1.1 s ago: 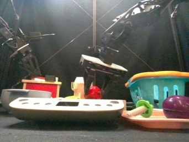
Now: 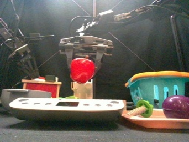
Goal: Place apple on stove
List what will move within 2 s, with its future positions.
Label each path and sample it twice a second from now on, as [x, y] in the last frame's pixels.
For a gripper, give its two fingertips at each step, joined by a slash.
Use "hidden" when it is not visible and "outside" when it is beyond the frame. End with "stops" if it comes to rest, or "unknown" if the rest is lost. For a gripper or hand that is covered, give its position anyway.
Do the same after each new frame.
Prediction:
red apple: [82, 70] [85, 82] [80, 87] [77, 87] [75, 88]
right gripper: [71, 75]/[95, 75] [72, 80]/[99, 81] [66, 76]/[97, 78] [63, 71]/[94, 76] [60, 65]/[92, 73]

